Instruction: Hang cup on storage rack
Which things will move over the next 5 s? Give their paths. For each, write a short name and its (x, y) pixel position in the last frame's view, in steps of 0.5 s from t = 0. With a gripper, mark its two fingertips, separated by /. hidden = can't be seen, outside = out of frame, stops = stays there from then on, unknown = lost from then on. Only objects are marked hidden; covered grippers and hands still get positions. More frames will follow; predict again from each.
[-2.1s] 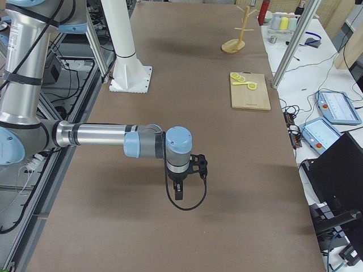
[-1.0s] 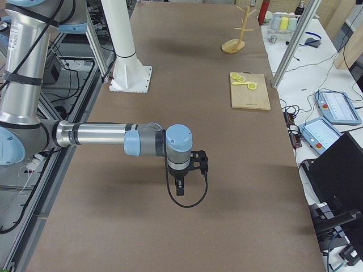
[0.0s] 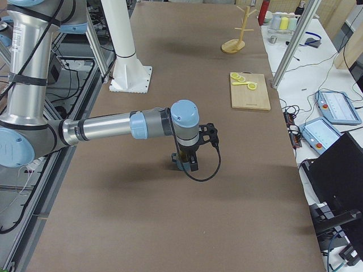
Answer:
dark teal cup: (183, 160) (183, 160) (183, 160) (183, 160) (183, 160) (184, 160) (186, 159) (195, 151) (203, 141) (211, 131) (213, 114)
robot's right gripper: (189, 149)/(194, 168) (193, 150)/(199, 168) (195, 154)/(199, 170) (193, 156)/(197, 172) (188, 157)/(191, 173) (189, 161)/(191, 171) (192, 163)/(193, 164) (194, 158)/(194, 159) (204, 146)/(204, 147) (214, 132)/(214, 133) (214, 117)/(214, 118)

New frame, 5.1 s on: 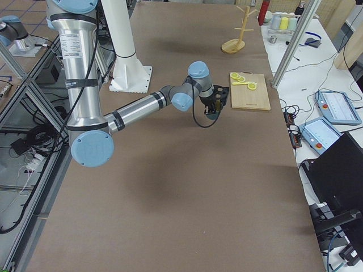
dark teal cup: (213, 110) (211, 99) (209, 88) (207, 76) (204, 75) (202, 74) (200, 74) stops
robot's left gripper: outside outside outside outside outside outside outside outside outside outside (213, 1)/(207, 4)
robot's right gripper: (214, 113)/(214, 114) (213, 97)/(213, 97) (206, 84)/(205, 84) (201, 75)/(201, 75) (200, 69)/(199, 70) (197, 71)/(196, 72) (195, 72)/(195, 72) (198, 69)/(190, 72) (201, 64)/(190, 69) (203, 71)/(194, 78) (210, 85)/(205, 93)

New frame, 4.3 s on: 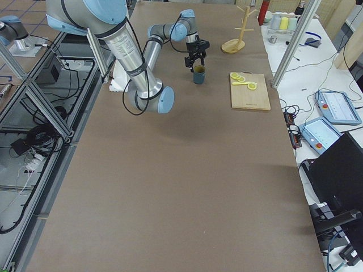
robot's left gripper: outside outside/(208, 1) (212, 5)/(206, 8) (212, 16)/(205, 19) (211, 27)/(203, 31) (209, 41)/(201, 44) (205, 55)/(197, 58) (205, 64)/(197, 67) (205, 68)/(197, 71) (204, 70)/(197, 73) (204, 71)/(198, 73)
robot's right gripper: (202, 67)/(192, 73) (206, 77)/(199, 85) (213, 94)/(210, 103) (214, 113)/(215, 125) (216, 133)/(220, 148) (210, 156)/(214, 174) (201, 167)/(204, 186) stops

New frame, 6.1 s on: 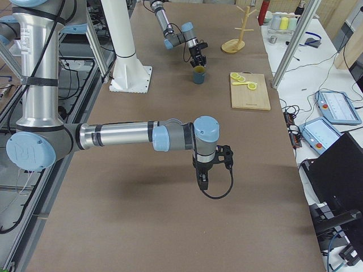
dark teal cup: (199, 75) (199, 74) (199, 72) (202, 69) (207, 65) (211, 61) (220, 51) (231, 39) (240, 29) (247, 21) (250, 17)
robot's left gripper: (203, 73)/(199, 74) (202, 73)/(200, 74) (201, 74)/(201, 74) (202, 73)/(201, 73) (205, 70)/(205, 70) (209, 66)/(209, 66) (215, 60)/(215, 60) (223, 51)/(223, 50) (232, 40)/(232, 39) (239, 33)/(239, 32) (243, 27)/(243, 26)
robot's right gripper: (200, 168)/(203, 187) (201, 168)/(203, 187) (201, 168)/(203, 187) (201, 168)/(203, 187) (201, 168)/(203, 188) (200, 171)/(202, 190) (199, 174)/(200, 193) (197, 176)/(198, 195) stops

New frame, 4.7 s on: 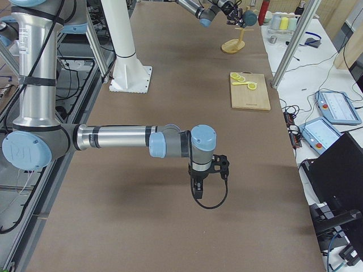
robot's left gripper: (241, 30)/(241, 30) (243, 26)/(243, 26) (241, 27)/(241, 27) (240, 27)/(241, 27) (239, 28)/(240, 28) (238, 32)/(238, 31) (236, 34)/(239, 29) (231, 34)/(239, 24) (225, 27)/(233, 16) (220, 28)/(223, 17) (218, 28)/(215, 25)

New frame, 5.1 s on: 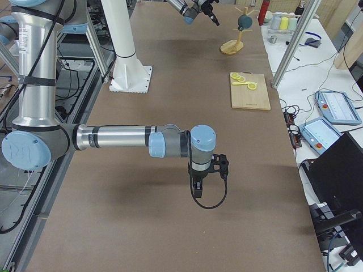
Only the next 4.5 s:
robot's left gripper: (219, 28)/(214, 26) (222, 25)/(215, 29) (226, 12)/(219, 19) (224, 0)/(218, 8) outside/(213, 4) outside/(207, 3) outside/(200, 1) outside outside outside

